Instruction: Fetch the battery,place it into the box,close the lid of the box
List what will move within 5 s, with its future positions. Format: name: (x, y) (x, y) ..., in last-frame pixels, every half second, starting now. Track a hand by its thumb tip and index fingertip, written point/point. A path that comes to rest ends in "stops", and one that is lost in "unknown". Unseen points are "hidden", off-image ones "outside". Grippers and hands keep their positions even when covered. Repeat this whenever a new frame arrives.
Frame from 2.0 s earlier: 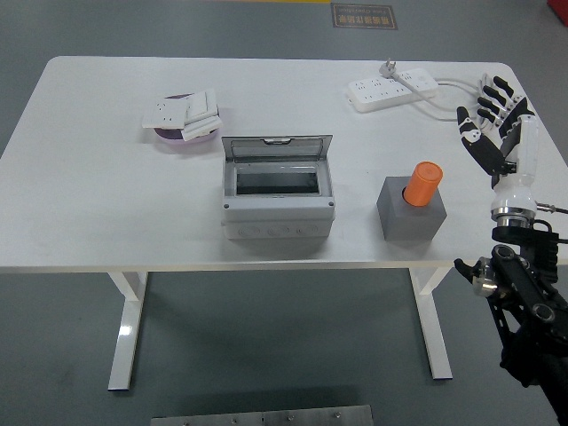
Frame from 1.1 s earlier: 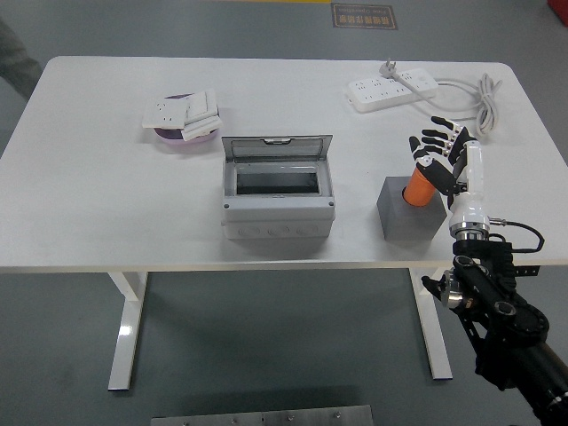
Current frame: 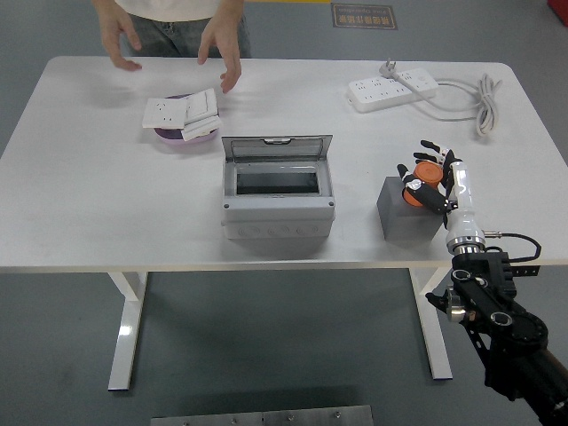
orange cylindrical battery: (422, 185) (422, 185) (425, 183) (427, 185) (418, 181) (411, 172) (392, 148) (376, 147) (366, 152) (348, 155) (326, 156)
purple bowl with white panels: (184, 120) (264, 119) (410, 123) (431, 119) stops
black and white robot hand: (400, 166)/(422, 142) (404, 172)/(422, 146) (410, 170)/(422, 150) (414, 170)/(418, 157) (403, 165)/(405, 153) (396, 155)/(397, 142) (371, 135)/(369, 121) (351, 148)/(347, 136) (341, 157)/(337, 147) (321, 162)/(317, 151) (300, 165)/(295, 152)
human hand on the left: (138, 48)/(139, 67) (254, 91)/(233, 128) (340, 87)/(324, 122) (214, 75)/(209, 89) (171, 47)/(165, 59) (178, 62)/(172, 71) (172, 61)/(163, 74) (171, 61)/(162, 75) (171, 61)/(162, 75) (171, 61)/(162, 75) (154, 41)/(146, 47)
human hand on the right: (201, 62)/(224, 91) (278, 100)/(300, 122) (385, 108)/(402, 120) (312, 96)/(319, 104) (264, 134)/(269, 143) (263, 124)/(268, 143) (263, 121)/(268, 143) stops

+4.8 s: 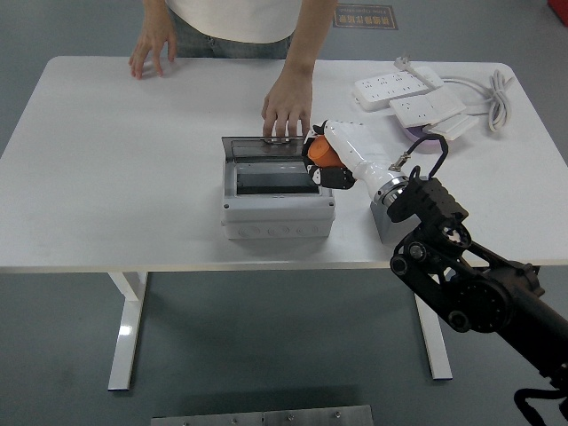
orange cylindrical battery: (335, 155) (312, 157) (305, 170) (294, 169) (280, 169) (276, 164) (279, 160) (284, 165) (293, 169) stops
black and white robot hand: (308, 163)/(304, 152) (288, 169)/(283, 154) (282, 182)/(276, 165) (273, 182)/(265, 165) (259, 183)/(250, 165) (255, 177)/(247, 161) (257, 171)/(249, 156) (264, 177)/(255, 162) (275, 181)/(266, 165) (273, 180)/(266, 164) (270, 176)/(262, 163)
human hand on the left: (171, 61)/(162, 75) (127, 10)/(122, 5) outside (213, 70)/(194, 105) (219, 110)/(221, 138) (218, 116)/(218, 145) (177, 62)/(173, 67) (166, 43)/(167, 50) stops

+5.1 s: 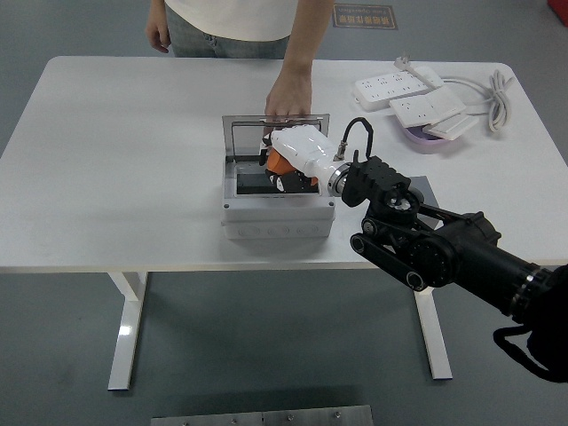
orange cylindrical battery: (292, 166) (296, 172) hidden (280, 189) stops
transparent hinged box lid: (276, 137) (276, 137) (276, 137) (276, 137) (276, 137) (276, 137) (276, 138) (276, 141) (277, 153) (278, 172) (278, 176)
black and white robot hand: (269, 176)/(261, 162) (270, 183)/(255, 160) (257, 188)/(253, 156) (265, 162)/(262, 130) (258, 121)/(271, 103) (258, 99)/(272, 95) (248, 113)/(264, 107) (247, 129)/(263, 120) (247, 146)/(264, 135) (245, 156)/(264, 148) (274, 137)/(291, 135)
human hand on the left: (165, 45)/(168, 52) (165, 45)/(168, 52) (165, 45)/(168, 52) (165, 45)/(168, 52) (166, 45)/(168, 52) (166, 45)/(168, 52) (166, 45)/(168, 52) (165, 45)/(167, 52) (165, 45)/(167, 52) (165, 44)/(166, 51) (133, 17)/(130, 14)
human hand on the right: (266, 117)/(266, 144) (266, 117)/(267, 143) (266, 117)/(267, 143) (265, 120)/(266, 150) (265, 120)/(266, 150) (265, 120)/(266, 150) (263, 119)/(266, 150) (262, 118)/(266, 150) (262, 118)/(266, 149) (262, 118)/(265, 148) (247, 106)/(256, 123)

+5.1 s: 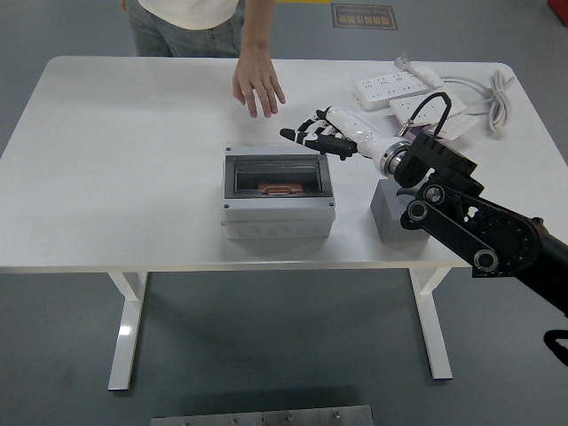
black and white robot hand: (281, 132)/(298, 130) (332, 98)/(333, 110) (427, 61)/(402, 81) (452, 71)/(437, 78) (443, 97)/(450, 77) (431, 113)/(436, 88) (420, 117)/(453, 75) (477, 113)/(461, 72) (497, 67)/(473, 65) (508, 60)/(487, 55) (492, 67)/(478, 59)
human hand on the right: (243, 103)/(254, 116) (111, 24)/(119, 34) (7, 51)/(15, 59) outside outside outside outside outside outside outside outside

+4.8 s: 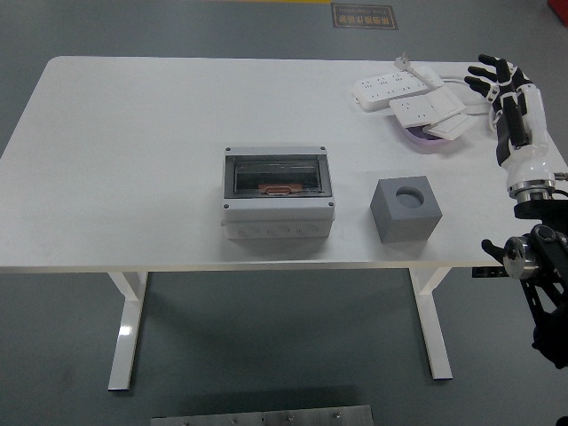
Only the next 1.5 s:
black and white robot hand: (501, 60)/(479, 58) (478, 77)/(477, 62) (458, 90)/(476, 63) (455, 91)/(482, 56)

